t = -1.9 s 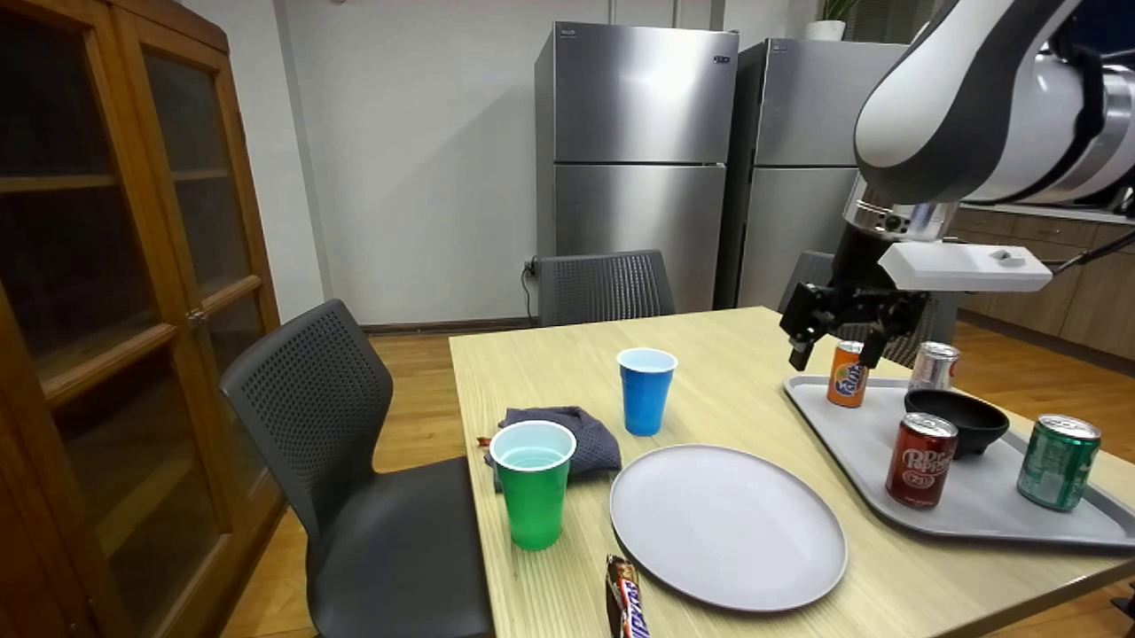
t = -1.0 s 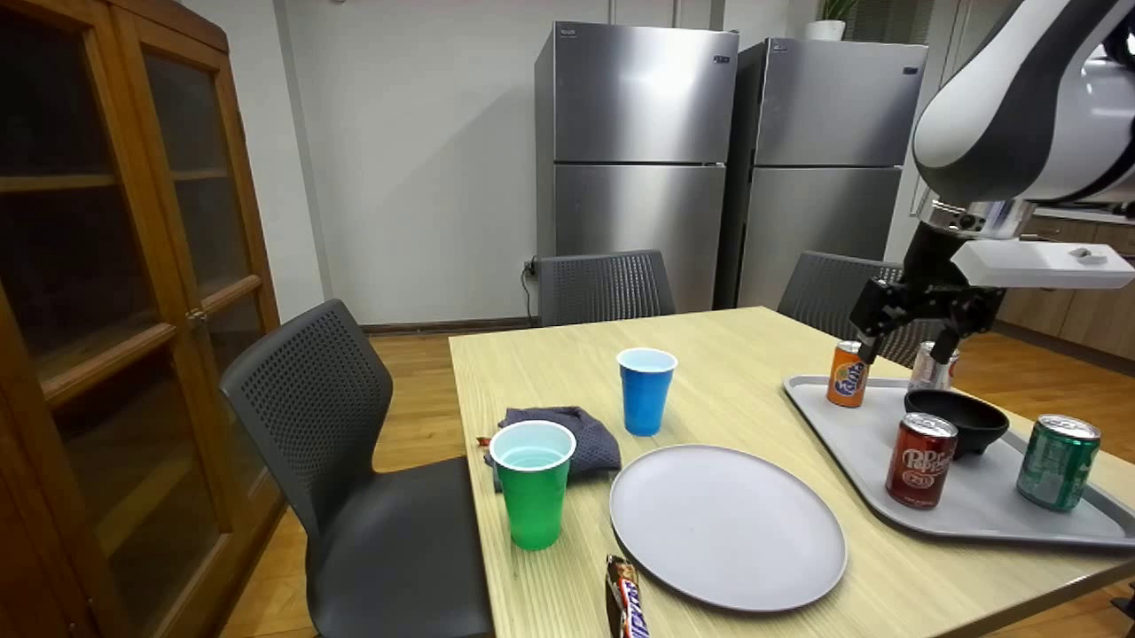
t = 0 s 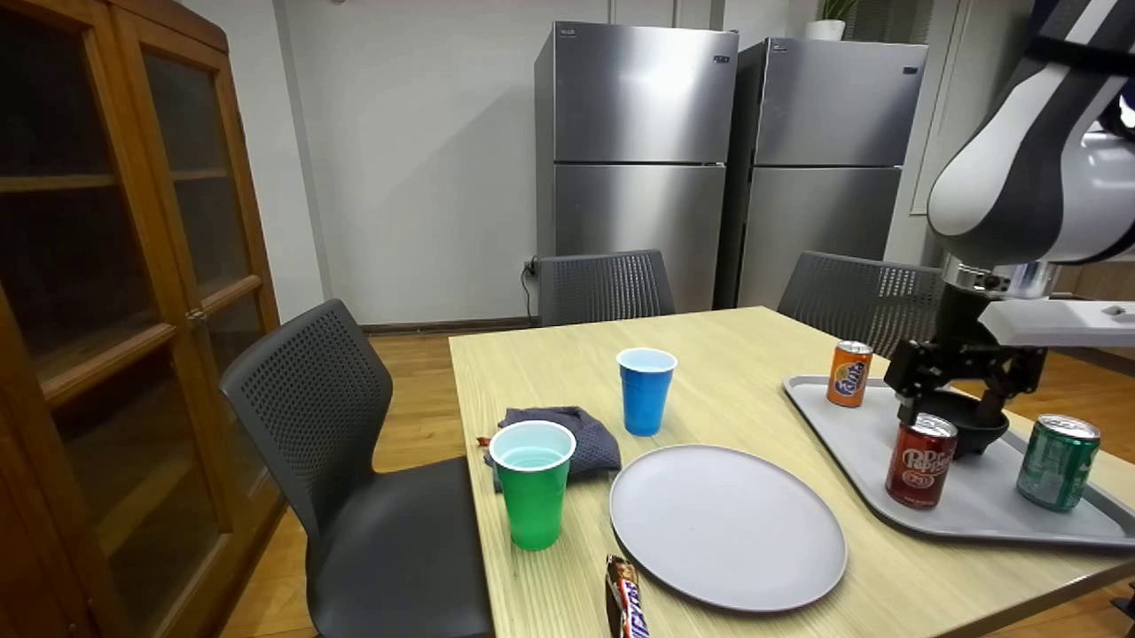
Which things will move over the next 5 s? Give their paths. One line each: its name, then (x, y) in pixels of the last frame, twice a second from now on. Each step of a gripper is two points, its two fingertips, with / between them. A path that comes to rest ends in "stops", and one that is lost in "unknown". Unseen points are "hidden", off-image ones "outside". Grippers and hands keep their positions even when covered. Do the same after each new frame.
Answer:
dark red Dr Pepper can: (920, 461) (920, 461) (920, 461) (910, 451) (893, 435) (876, 420) (823, 412) (762, 408) (707, 419) (677, 439) (665, 452)
gripper: (981, 419)/(910, 423) (981, 432)/(909, 436) (968, 433)/(897, 437) (954, 440)/(897, 443) (947, 442)/(900, 445) (908, 405)/(864, 409) (852, 383)/(809, 389) (786, 388)/(744, 396) (729, 397)/(687, 407) (699, 417)/(657, 428) (686, 430)/(645, 443)

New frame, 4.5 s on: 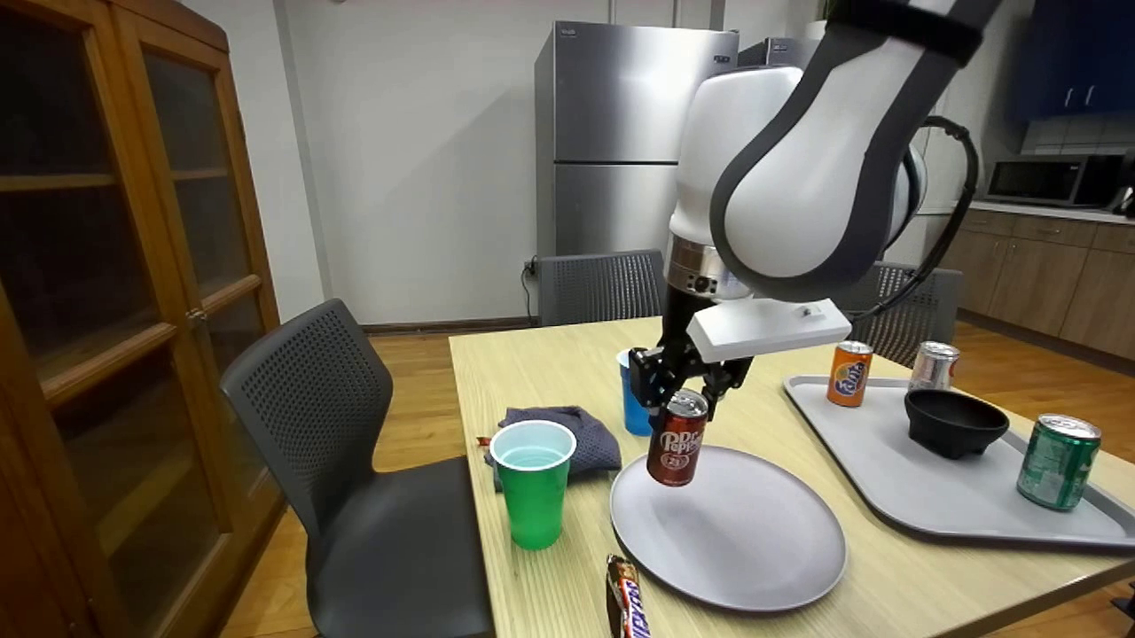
dark red Dr Pepper can: (677, 438) (665, 451) (659, 462) stops
gripper: (700, 416)/(658, 428) (686, 429)/(645, 442) (682, 440)/(641, 453) (691, 418)/(629, 436) (717, 369)/(656, 382) (770, 349)/(708, 357) (825, 339)/(760, 343) (871, 333)/(804, 335) (905, 333)/(836, 333) (905, 335)/(835, 336) (914, 341)/(844, 342)

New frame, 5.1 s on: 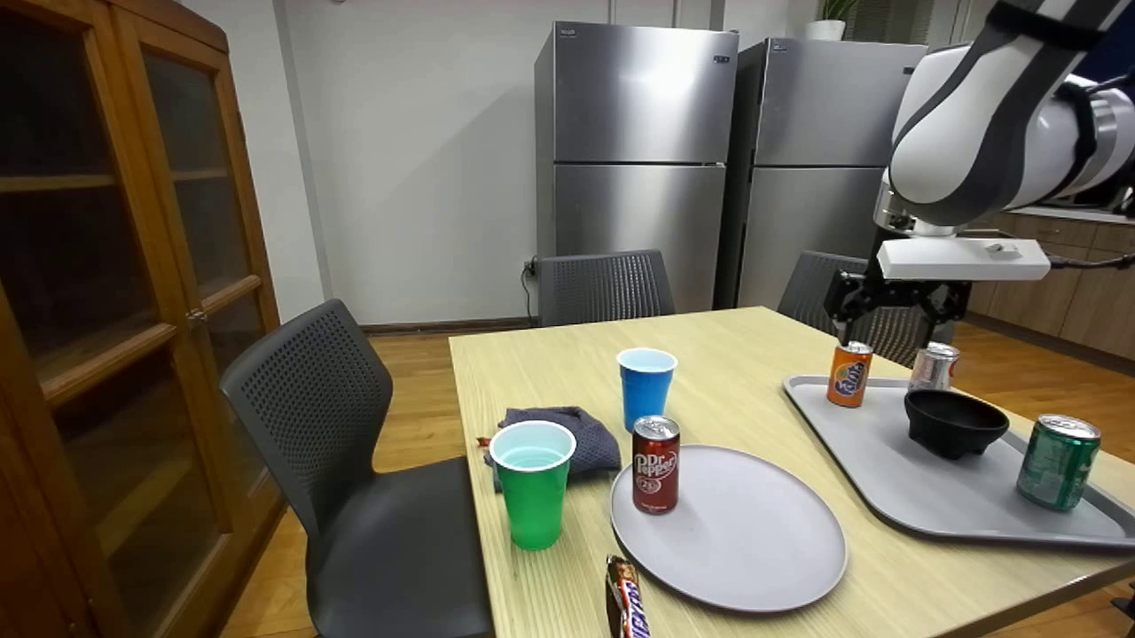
orange Fanta can: (849, 374) (849, 374) (849, 374) (849, 374) (849, 374) (849, 374) (849, 374) (849, 374) (849, 373) (846, 369) (823, 354)
gripper: (916, 343)/(846, 344) (916, 348)/(847, 349) (911, 352)/(843, 351) (903, 355)/(839, 352) (901, 356)/(840, 353) (892, 360)/(833, 358) (884, 364)/(827, 362) (880, 362)/(824, 361) (871, 367)/(832, 366) (868, 364)/(831, 363) (843, 348)/(807, 347)

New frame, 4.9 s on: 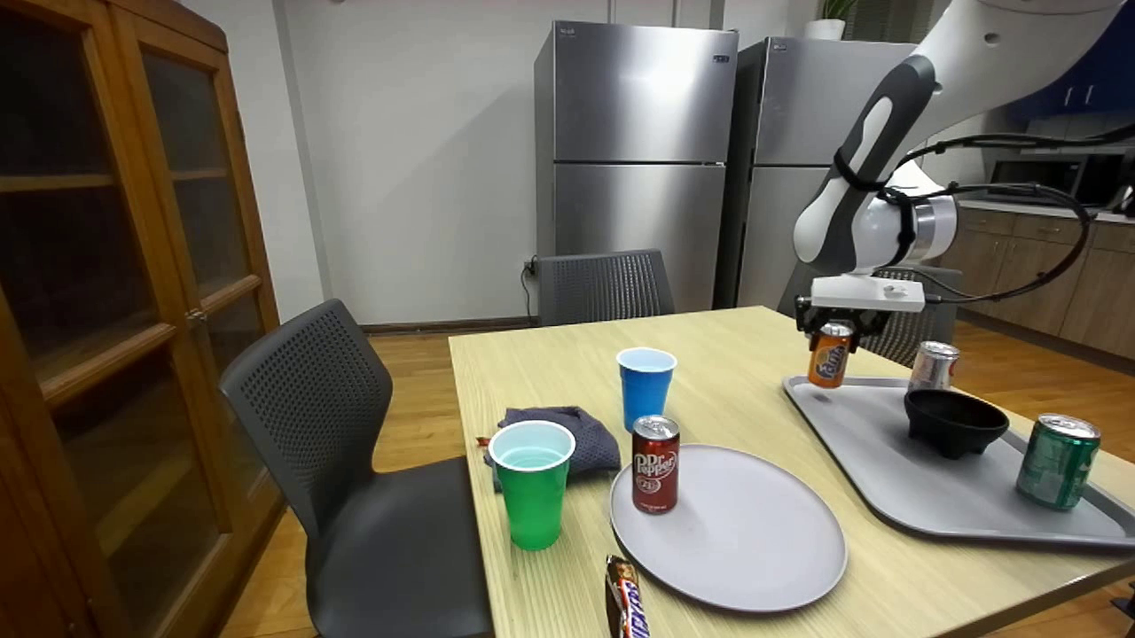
orange Fanta can: (830, 354) (805, 353) (783, 357) (764, 368) (745, 385) (729, 401) (725, 415) (728, 429) (729, 440) (727, 453) (727, 454)
gripper: (851, 351)/(815, 350) (824, 345)/(788, 345) (802, 349)/(765, 350) (784, 355)/(747, 358) (765, 371)/(728, 377) (747, 388)/(711, 397) (741, 400)/(705, 411) (746, 410)/(710, 422) (746, 423)/(710, 436) (749, 421)/(705, 438) (761, 392)/(707, 410)

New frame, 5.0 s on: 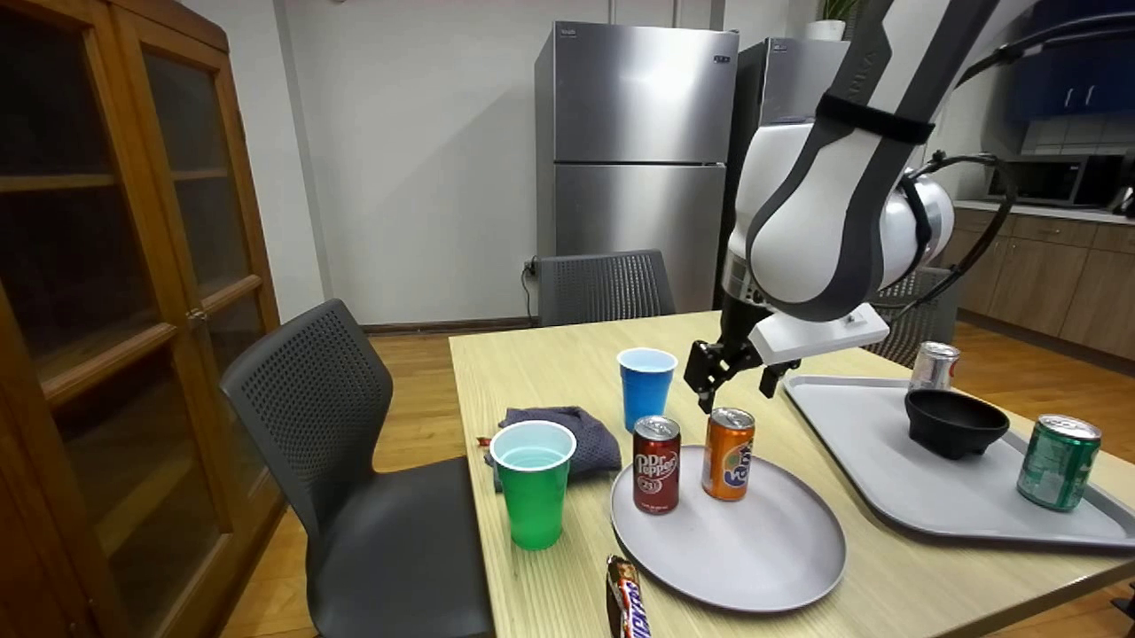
gripper: (761, 392)/(707, 410) (791, 354)/(735, 366) (836, 329)/(777, 335) (885, 313)/(823, 316) (924, 310)/(859, 309) (967, 315)/(899, 313) (994, 327)/(925, 323) (989, 342)/(921, 334) (982, 354)/(916, 347) (971, 360)/(907, 353) (964, 362)/(903, 354)

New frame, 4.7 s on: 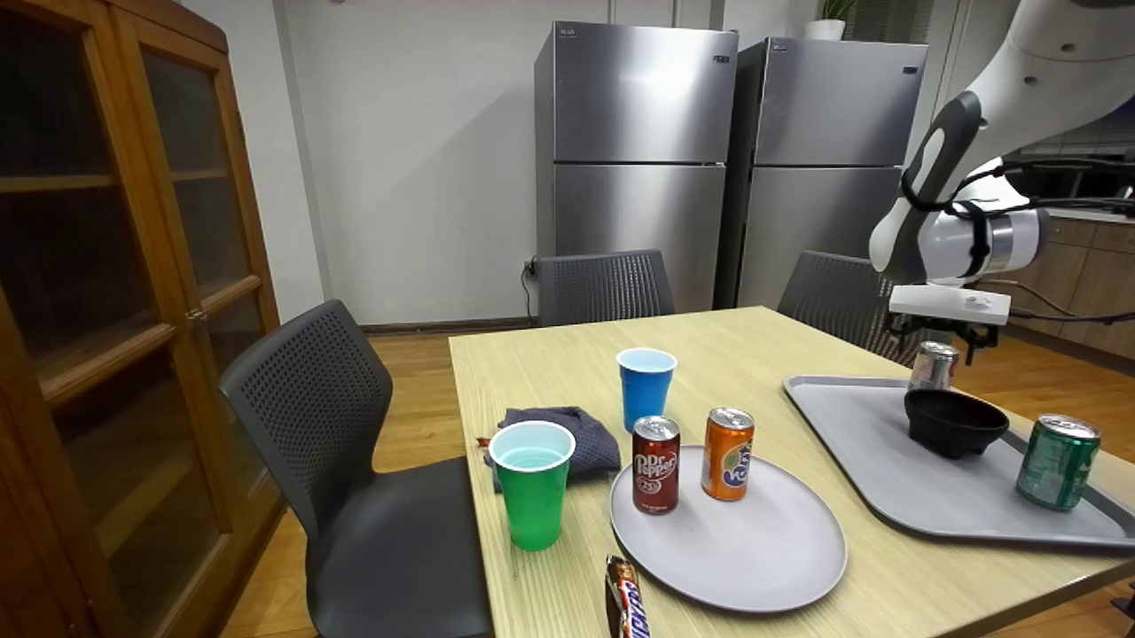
silver soda can: (931, 374) (920, 366) (909, 357) (893, 347) (854, 332) (819, 329) (790, 328) (760, 327) (731, 333) (707, 349) (712, 368)
gripper: (968, 361)/(906, 354) (957, 364)/(908, 358) (947, 363)/(906, 358) (919, 340)/(881, 334) (879, 325)/(840, 318) (842, 321)/(802, 317) (818, 316)/(776, 315) (782, 308)/(742, 311) (743, 309)/(704, 315) (719, 324)/(682, 335) (721, 338)/(686, 353)

